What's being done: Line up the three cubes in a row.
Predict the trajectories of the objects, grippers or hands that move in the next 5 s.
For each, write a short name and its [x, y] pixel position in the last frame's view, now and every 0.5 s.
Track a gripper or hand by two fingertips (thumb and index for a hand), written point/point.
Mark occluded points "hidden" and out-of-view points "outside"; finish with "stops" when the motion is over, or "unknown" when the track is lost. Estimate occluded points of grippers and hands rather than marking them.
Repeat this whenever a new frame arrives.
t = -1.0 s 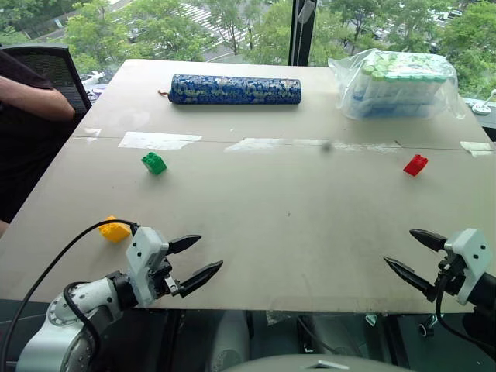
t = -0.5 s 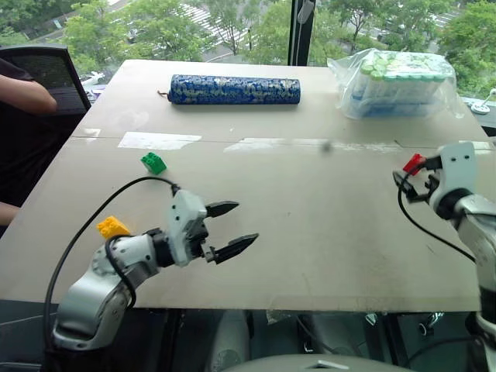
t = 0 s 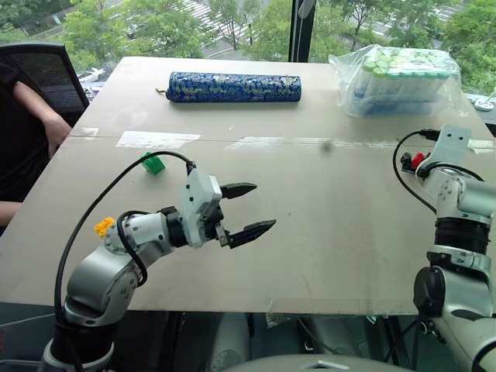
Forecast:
red toy cube: [415, 165] [396, 154] [328, 190] [311, 197] [310, 199] [310, 201] [310, 201] [315, 202] stops
green toy cube: [153, 164] [147, 166] [147, 166] [147, 166] [147, 166] [147, 166] [147, 166] [152, 161] [174, 153] [255, 183] [269, 193]
yellow toy cube: [113, 230] [104, 236] [106, 234] [107, 233] [107, 233] [107, 233] [107, 233] [111, 230] [113, 226] stops
left gripper: [257, 186]/[276, 221] [254, 189]/[275, 222] [229, 208]/[247, 244] [221, 211]/[239, 247] [216, 208]/[236, 242] [208, 205]/[232, 236] [129, 170]/[166, 174] [139, 153]/[160, 162] [175, 153]/[185, 161] [256, 178]/[259, 194] [269, 185]/[269, 203]
right gripper: [425, 155]/[406, 154] [402, 151]/[387, 158] [329, 181]/[326, 198] [311, 186]/[311, 206] [309, 186]/[310, 211] [308, 185]/[312, 219] [311, 169]/[308, 215] [314, 168]/[306, 219] [323, 170]/[312, 219] [354, 190]/[337, 234] [366, 199]/[350, 239]
human hand: [51, 157]/[59, 156] [45, 159]/[53, 155] [48, 158]/[56, 155] [43, 154]/[49, 154] [42, 152]/[45, 161] [45, 150]/[47, 160] [43, 150]/[47, 159] [48, 143]/[51, 150] outside [48, 143]/[50, 150] [52, 140]/[54, 151]

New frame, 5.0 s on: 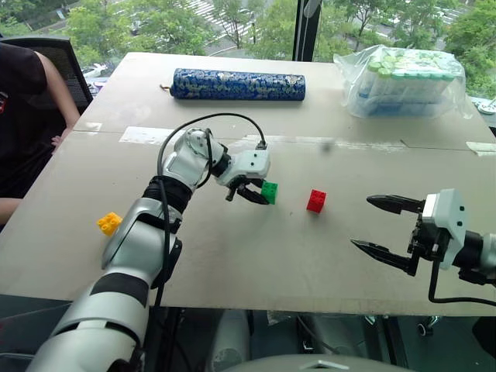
yellow toy cube: [113, 226] [113, 226] [113, 226] hidden [119, 222] [119, 222] [135, 215] [203, 183] [217, 188] [219, 187] [221, 186]
left gripper: [269, 185]/[269, 203] [267, 185]/[268, 202] [266, 184]/[267, 205] [248, 170]/[250, 201] [122, 205]/[147, 222] [105, 210]/[127, 230] [138, 206]/[148, 218] [207, 175]/[212, 191] [222, 179]/[225, 197] [225, 177]/[225, 200] [228, 175]/[226, 203]
right gripper: [366, 199]/[350, 239] [367, 198]/[351, 238] [367, 198]/[352, 238] [364, 194]/[349, 236] [323, 188]/[319, 236] [316, 202]/[315, 254] [320, 206]/[318, 260] [330, 200]/[324, 251] [344, 197]/[333, 244] [347, 198]/[335, 244] [350, 198]/[337, 244]
human hand: [52, 140]/[54, 151] [52, 140]/[54, 151] [53, 140]/[54, 151] [50, 143]/[51, 156] [57, 139]/[57, 152] [43, 152]/[57, 153] [31, 180]/[38, 182] [40, 177]/[46, 175] [36, 176]/[42, 177] [35, 178]/[41, 178] [34, 180]/[40, 180]

